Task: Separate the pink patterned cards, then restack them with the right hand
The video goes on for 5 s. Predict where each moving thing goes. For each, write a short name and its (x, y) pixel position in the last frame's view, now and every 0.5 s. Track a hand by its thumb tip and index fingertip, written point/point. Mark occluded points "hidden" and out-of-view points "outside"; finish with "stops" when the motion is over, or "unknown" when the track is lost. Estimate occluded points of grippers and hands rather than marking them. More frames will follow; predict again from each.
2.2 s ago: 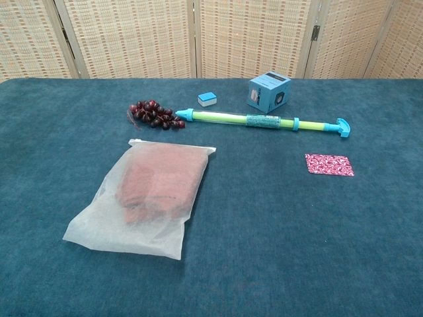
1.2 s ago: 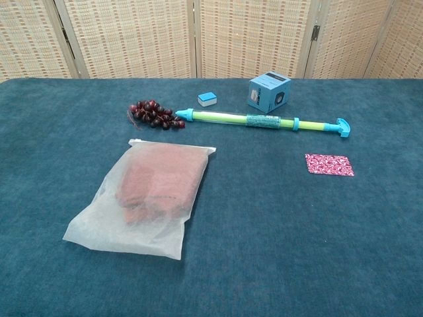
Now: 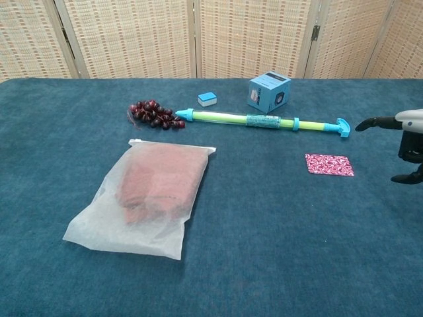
pink patterned card: (329, 165) (329, 165) (329, 165) (330, 172) (332, 188) (332, 190) (338, 204) stops
pink patterned card: (329, 165) (329, 165) (329, 165) (329, 167) (328, 173) (328, 173) (328, 173) (329, 173) (339, 175) (363, 176) (377, 176)
right robot hand: (393, 179)/(357, 129) (358, 178)/(328, 147) (352, 186)/(323, 157) (354, 194)/(323, 166) (363, 207)/(327, 179) (362, 210)/(327, 182) (370, 220)/(332, 190) (365, 197)/(332, 171) (368, 199)/(337, 174) (393, 201)/(359, 174) (413, 205)/(378, 177)

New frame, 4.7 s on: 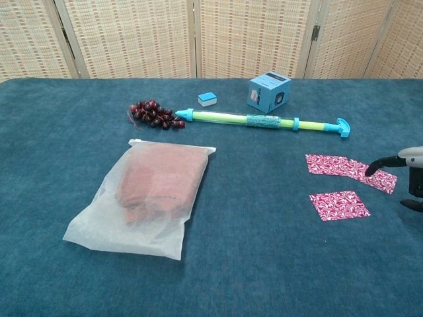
pink patterned card: (372, 176) (381, 175) (381, 175) (381, 175) (381, 175) (381, 175) (381, 175) (381, 175) (381, 175) (381, 175) hidden
pink patterned card: (329, 165) (329, 165) (329, 165) (329, 165) (329, 165) (329, 165) (329, 165) (330, 164) (327, 161) (324, 193) (338, 204)
right robot hand: (402, 202)/(367, 174) (420, 207)/(385, 179) (397, 164)/(368, 126) (366, 165)/(349, 138) (348, 171)/(335, 147) (341, 174)/(329, 150) (337, 176)/(325, 153) (335, 175)/(326, 154) (334, 172)/(323, 150) (334, 205)/(316, 179) (350, 216)/(328, 190)

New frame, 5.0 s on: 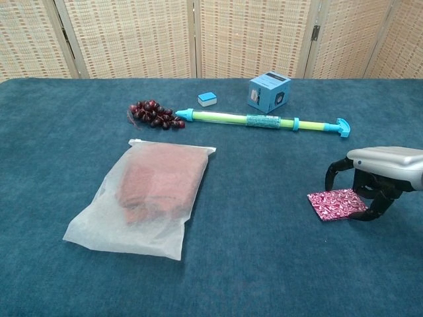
right robot hand: (350, 216)/(328, 190) (349, 218)/(327, 192) (356, 216)/(331, 190) (370, 192)/(347, 168) (392, 174)/(370, 153) (395, 178)/(375, 157) (387, 185)/(365, 164) (387, 194)/(362, 158) (384, 195)/(362, 164) (381, 195)/(364, 169) (381, 195)/(364, 170)

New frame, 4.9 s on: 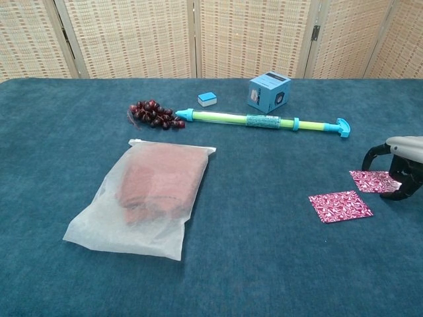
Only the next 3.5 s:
pink patterned card: (377, 182) (378, 182) (371, 176) (347, 194) (342, 203) (344, 203) (345, 205) (345, 207)
right robot hand: (381, 195)/(364, 170) (381, 194)/(364, 170) (375, 189)/(357, 165) (353, 207)/(331, 181) (350, 217)/(327, 192) (353, 217)/(328, 192) (354, 214)/(326, 183) (393, 166)/(364, 130)

